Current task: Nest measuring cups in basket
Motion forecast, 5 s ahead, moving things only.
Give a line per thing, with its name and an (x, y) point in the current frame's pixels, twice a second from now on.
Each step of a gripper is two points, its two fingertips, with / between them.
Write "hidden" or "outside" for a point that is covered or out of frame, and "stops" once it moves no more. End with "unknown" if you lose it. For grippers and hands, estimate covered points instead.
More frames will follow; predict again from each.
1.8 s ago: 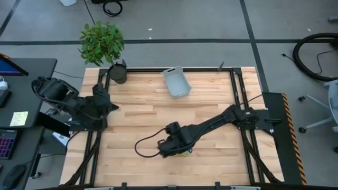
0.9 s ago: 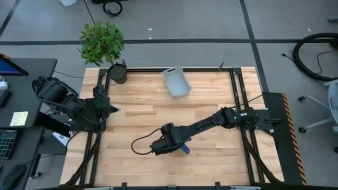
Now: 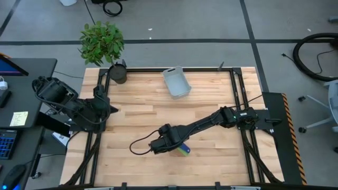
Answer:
gray plastic basket: (176, 82) (176, 82) (176, 82) (176, 82) (176, 82) (176, 82) (176, 82) (176, 82) (174, 81) (169, 82) (168, 81)
robot's left gripper: (118, 111)/(118, 111) (118, 112)/(118, 112) (119, 108)/(119, 109) (129, 95)/(129, 96) (134, 81)/(134, 81) (146, 77)/(146, 77) (154, 72)/(155, 72) (159, 69)/(159, 69) (159, 68)/(159, 68) stops
robot's right gripper: (168, 143)/(171, 142) (168, 144)/(172, 142) (169, 134)/(172, 133) (175, 103)/(175, 102) (185, 76)/(185, 76) (192, 76)/(192, 76) (189, 87)/(189, 87) (186, 97)/(186, 97) (186, 94)/(186, 94) (184, 94)/(184, 94) (181, 89)/(181, 89)

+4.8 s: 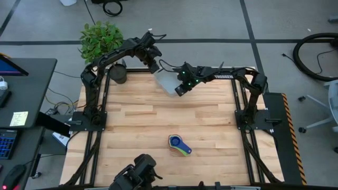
gray plastic basket: (168, 82) (167, 80) (165, 79) (165, 80) (165, 80) (167, 78) (169, 77) (171, 77) stops
robot's left gripper: (157, 67)/(157, 67) (157, 67)/(157, 67) (149, 70)/(149, 70) (146, 77)/(146, 77) (150, 81)/(150, 81) (154, 80)/(154, 80) (157, 76)/(157, 76) (151, 72)/(151, 72) (148, 78)/(148, 78) (146, 102)/(145, 104) (144, 118)/(144, 122)
robot's right gripper: (179, 91)/(179, 91) (181, 83)/(181, 83) (180, 82)/(180, 82) (174, 94)/(174, 94) (173, 95)/(173, 95) (175, 90)/(175, 90) (174, 87)/(174, 87) (175, 84)/(175, 84) (181, 89)/(182, 88) (186, 115)/(187, 112) (195, 136)/(192, 131)

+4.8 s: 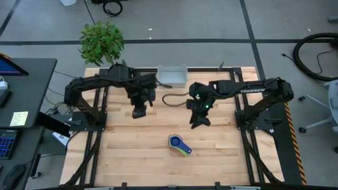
dark blue measuring cup: (180, 145) (180, 145) (180, 145) (180, 145) (180, 145) (180, 145) (180, 145) hidden (184, 150) (187, 152) (188, 154)
robot's left gripper: (144, 112)/(144, 116) (148, 119)/(149, 124) (149, 122)/(149, 128) stops
robot's right gripper: (191, 129)/(190, 124) (195, 141)/(193, 135) (191, 137)/(193, 131) (188, 156)/(188, 150) (184, 162)/(183, 156) (182, 161)/(182, 154) (182, 152)/(184, 145) (183, 157)/(185, 150) (183, 157)/(186, 150) (183, 157)/(185, 151) (186, 156)/(186, 156)

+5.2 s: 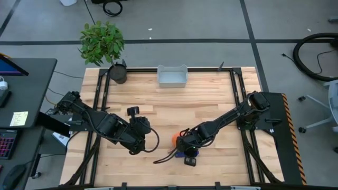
robot's right gripper: (186, 156)/(186, 156) (186, 157)/(186, 154) (193, 160)/(193, 155) (191, 159)/(191, 153) (187, 142)/(187, 136) (182, 128)/(183, 121) (186, 134)/(186, 127) (187, 142)/(187, 135) (186, 146)/(185, 140) stops

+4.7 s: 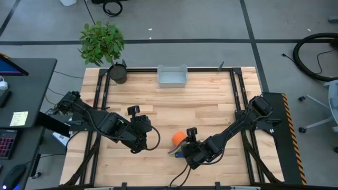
orange measuring cup: (178, 140) (177, 139) (176, 138) (175, 137) (175, 137) (175, 137) (175, 137) (173, 135) (172, 138) (171, 141) (171, 144)
robot's right gripper: (185, 145)/(184, 140) (184, 143)/(183, 137) (184, 142)/(183, 137) (185, 144)/(184, 139) (182, 137)/(181, 132) (182, 144)/(181, 138) (182, 138)/(180, 133) (178, 134)/(177, 129) (172, 132)/(171, 127) (170, 128)/(170, 128) (170, 128)/(170, 128)

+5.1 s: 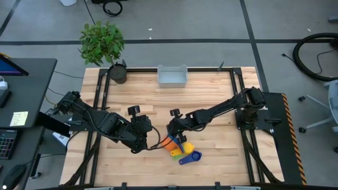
yellow measuring cup: (184, 149) (184, 149) (184, 149) (184, 149) (184, 150) (186, 149) (193, 144) stops
orange measuring cup: (171, 144) (171, 144) (171, 144) (171, 144) (171, 144) (172, 144) hidden (178, 141) stops
robot's left gripper: (149, 122)/(150, 128) (150, 128)/(151, 133) (155, 138)/(155, 139) (159, 141)/(159, 141) (159, 143)/(159, 143) (164, 142)/(164, 142) (164, 138)/(164, 138) (153, 131)/(153, 131) (151, 126)/(151, 126) stops
robot's right gripper: (170, 127)/(170, 127) (178, 126)/(178, 126) (187, 133)/(187, 133) (181, 135)/(181, 135) (177, 135)/(177, 135) (173, 141)/(173, 141) (172, 142)/(172, 142) (178, 133)/(178, 133) (186, 132)/(186, 131) (198, 140)/(197, 138) (202, 147)/(200, 140)

